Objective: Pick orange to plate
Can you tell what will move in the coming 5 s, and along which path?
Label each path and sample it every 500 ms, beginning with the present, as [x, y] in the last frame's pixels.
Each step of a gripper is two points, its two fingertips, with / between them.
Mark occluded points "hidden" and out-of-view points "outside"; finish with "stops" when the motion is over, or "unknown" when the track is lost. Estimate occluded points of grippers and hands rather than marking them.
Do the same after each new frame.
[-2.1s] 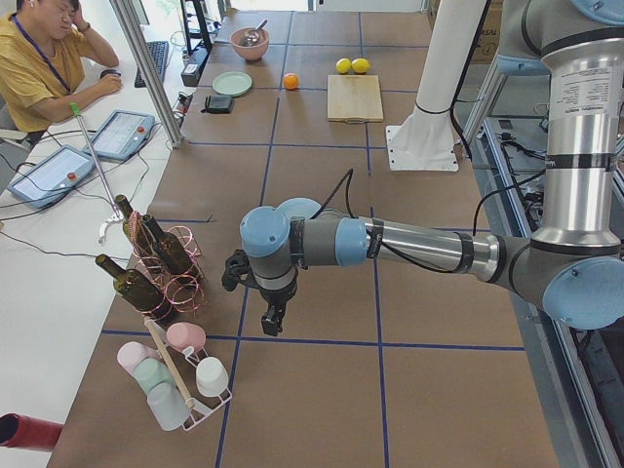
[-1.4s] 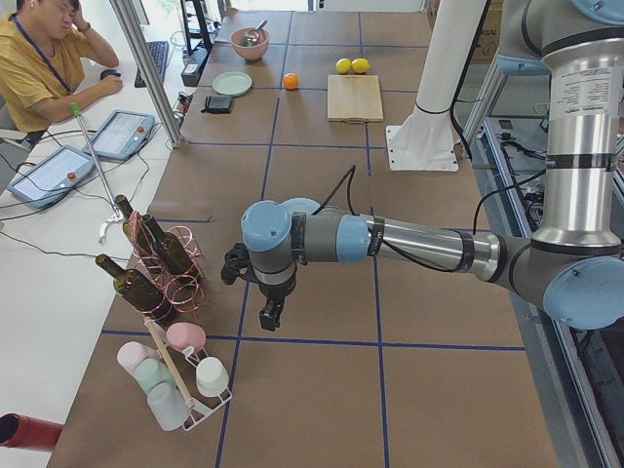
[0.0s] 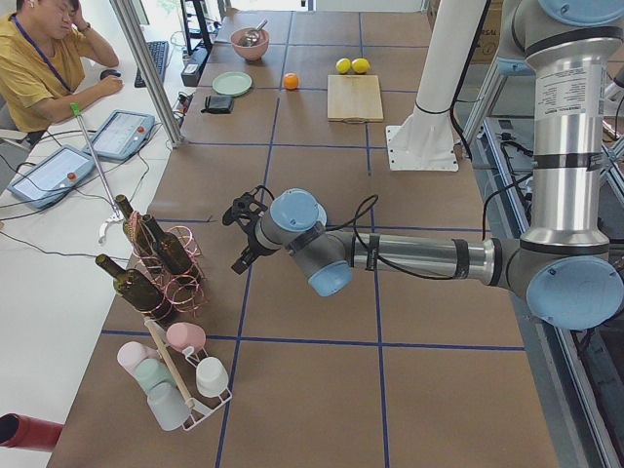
light blue plate: [299, 219] [299, 219] [299, 219] [299, 219] [299, 219] [299, 215] [295, 192] [286, 161] [284, 144] [289, 141] [291, 140]
robot's left gripper: [237, 266]/[259, 242] [256, 257]/[267, 231] [276, 253]/[280, 229] [286, 251]/[289, 231] [292, 249]/[295, 233] [294, 239]/[294, 239] [287, 206]/[287, 205] [274, 170]/[274, 169] [280, 158]/[280, 158] [286, 158]/[287, 157] [281, 162]/[284, 150]

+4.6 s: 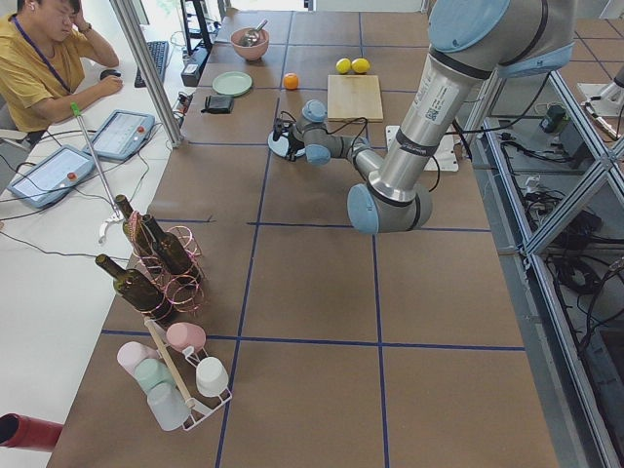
robot's left gripper: [287, 158]/[287, 157] [276, 164]/[283, 149] [237, 207]/[256, 190] [223, 288]/[244, 262] [261, 357]/[277, 320] [265, 360]/[279, 322] stops
robot's right gripper: [306, 13]/[302, 5] [306, 13]/[302, 5] [306, 13]/[301, 5] [305, 13]/[301, 5] [303, 12]/[298, 5] [297, 40]/[292, 31] [288, 69]/[285, 60] [289, 82]/[286, 72] [291, 86]/[287, 76] [293, 91]/[289, 80] [290, 93]/[287, 84]

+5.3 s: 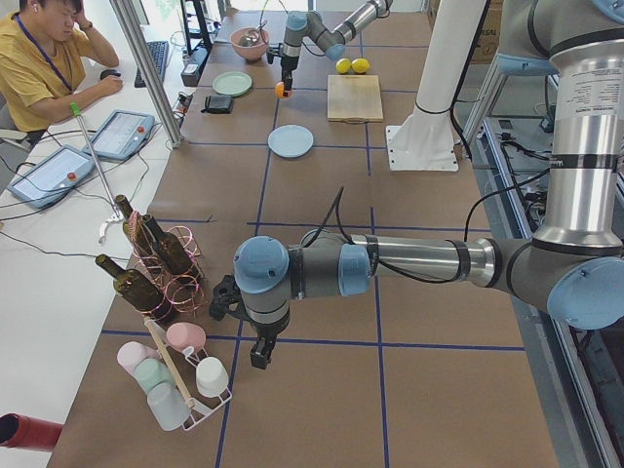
orange: [283, 90] [281, 114] [284, 130] [286, 134] [289, 138] stops
robot's right gripper: [284, 100]/[283, 92] [281, 122]/[282, 113] [285, 145]/[286, 134] [288, 148]/[289, 137] [281, 134]/[282, 121] [261, 87]/[258, 76] [269, 36]/[262, 28] [295, 15]/[290, 6] [307, 10]/[306, 2] stops

